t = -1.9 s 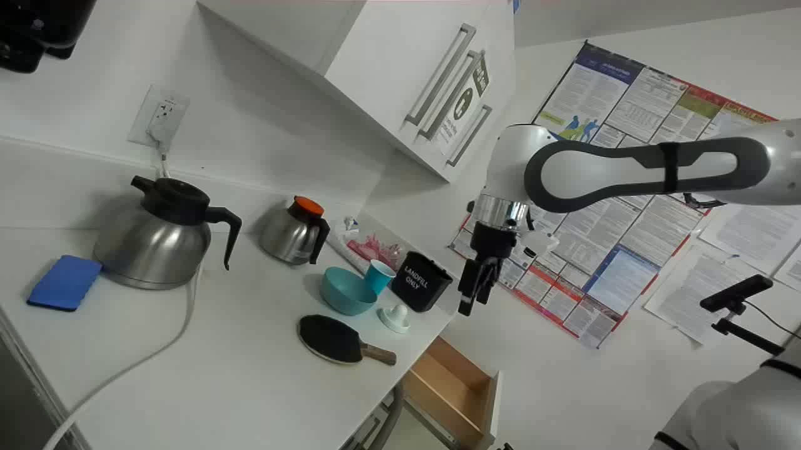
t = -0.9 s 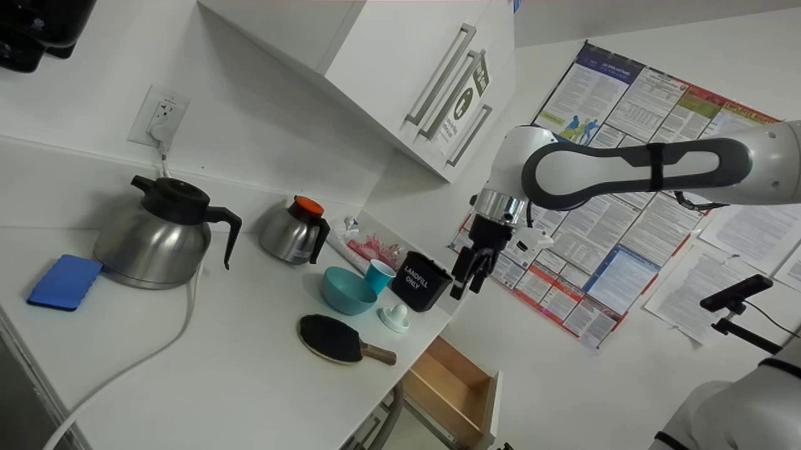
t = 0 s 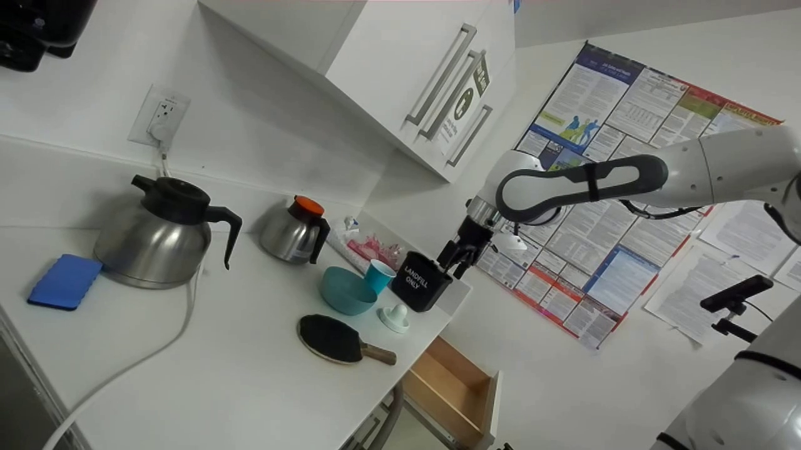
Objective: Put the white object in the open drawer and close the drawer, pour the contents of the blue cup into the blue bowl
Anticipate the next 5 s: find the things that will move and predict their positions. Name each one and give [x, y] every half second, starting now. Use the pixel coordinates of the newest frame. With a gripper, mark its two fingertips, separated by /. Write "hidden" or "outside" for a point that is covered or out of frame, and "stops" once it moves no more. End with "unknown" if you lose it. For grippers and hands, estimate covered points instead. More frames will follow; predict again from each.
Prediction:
gripper: [454, 276]/[437, 278] [446, 271]/[428, 272] [441, 288]/[422, 286] [436, 302]/[417, 297] [430, 304]/[411, 299] [428, 303]/[408, 298] [428, 303]/[408, 298] [427, 304]/[408, 299] [423, 304]/[403, 299] [417, 306]/[397, 302] [407, 308]/[396, 306]

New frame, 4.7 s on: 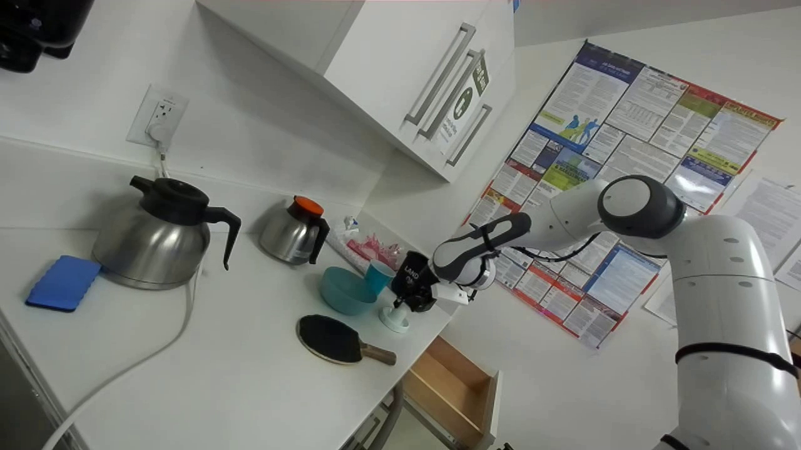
white plastic knobbed object: [394, 318] [405, 319] [415, 320] [428, 332] [444, 352] [459, 372] [459, 380] [454, 384] [451, 390] [449, 397] [449, 397]
gripper: [412, 308]/[396, 305] [407, 308]/[396, 306] [418, 309]/[408, 306] [446, 322]/[435, 318] [467, 348]/[455, 343] [473, 365]/[461, 360] [467, 378]/[455, 373] [463, 380]/[451, 374] [463, 380]/[450, 374] [464, 377]/[442, 365] [474, 358]/[451, 345]

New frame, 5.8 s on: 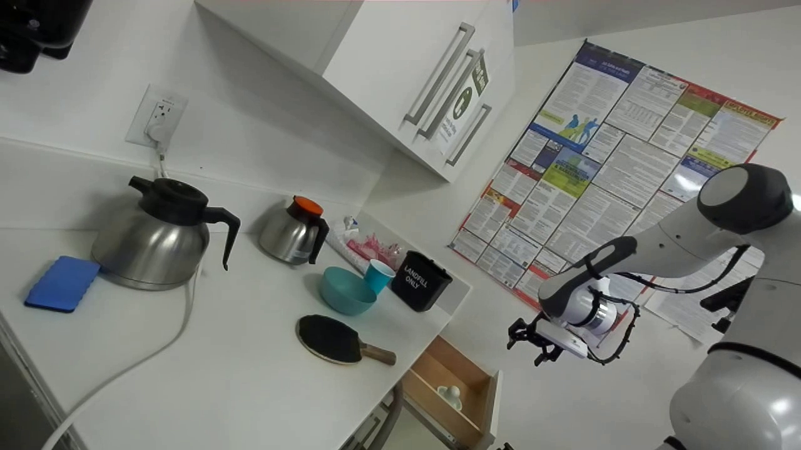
gripper: [535, 362]/[510, 347] [535, 364]/[510, 349] [541, 370]/[516, 352] [549, 384]/[528, 365] [534, 402]/[516, 382] [526, 402]/[509, 382] [509, 396]/[503, 387] [513, 396]/[513, 396] [517, 408]/[517, 408] [497, 412]/[497, 412] [481, 403]/[481, 403]

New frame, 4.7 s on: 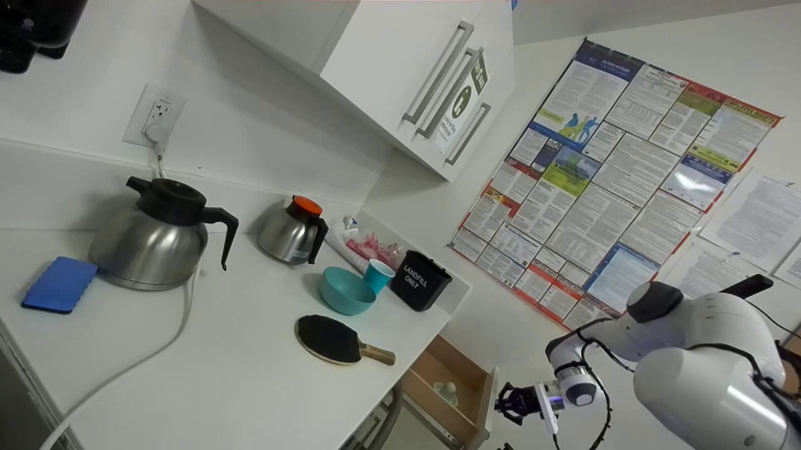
white plastic knobbed object: [446, 394] [430, 381] hidden hidden hidden hidden hidden hidden hidden hidden hidden
wooden drawer with white front: [447, 392] [434, 382] [422, 372] [410, 361] [402, 354] stops
gripper: [489, 409]/[489, 409] [473, 396]/[473, 396] [448, 375]/[448, 375] [423, 358]/[423, 358] [422, 362]/[422, 362] [445, 369]/[445, 369] [457, 371]/[457, 370] [478, 369]/[478, 369] [483, 359]/[483, 359] [483, 354]/[483, 354] [476, 320]/[476, 320]

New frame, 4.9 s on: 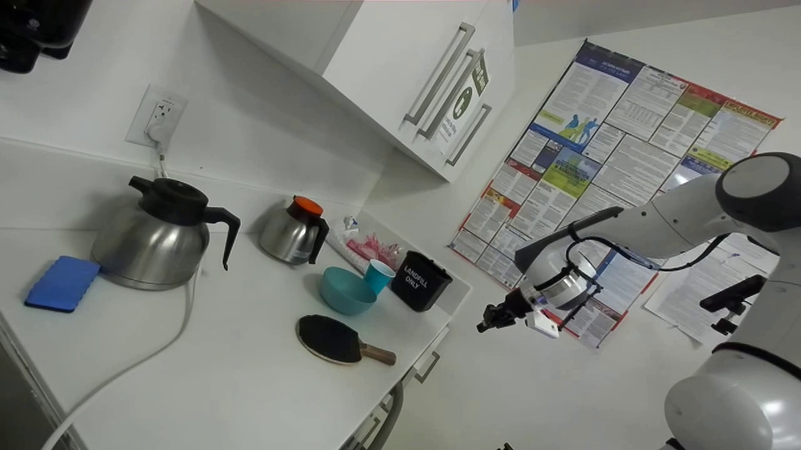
blue cup: [377, 279] [377, 279] [377, 279] [377, 279] [377, 279] [377, 279] [377, 279] [377, 279] [377, 279] [377, 277] [377, 258]
gripper: [480, 329]/[480, 329] [462, 290]/[461, 290] [448, 281]/[441, 281] [442, 277]/[435, 283] [438, 277]/[431, 283] [413, 259]/[406, 267] [396, 258]/[389, 266] [386, 262]/[379, 271] [380, 269]/[375, 276] [376, 273]/[375, 274] [378, 252]/[377, 252]

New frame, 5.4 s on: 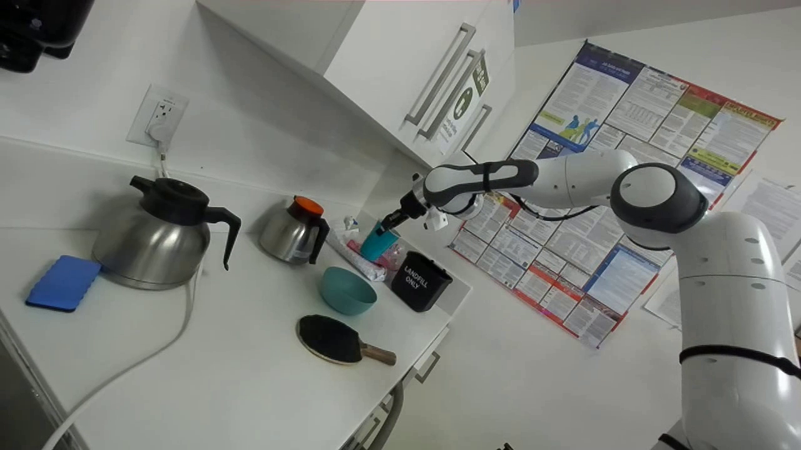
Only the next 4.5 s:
blue cup: [378, 243] [367, 241] [357, 239] [350, 244] [347, 246] [342, 249] [349, 254] [350, 259] [351, 262] [358, 261]
gripper: [378, 232]/[378, 232] [375, 221]/[375, 221] [358, 223]/[357, 223] [355, 229]/[354, 228] [349, 232]/[348, 231] [352, 235]/[353, 234] [363, 243]/[364, 242] [361, 248]/[361, 247] [360, 251]/[360, 250] [369, 252]/[369, 251]

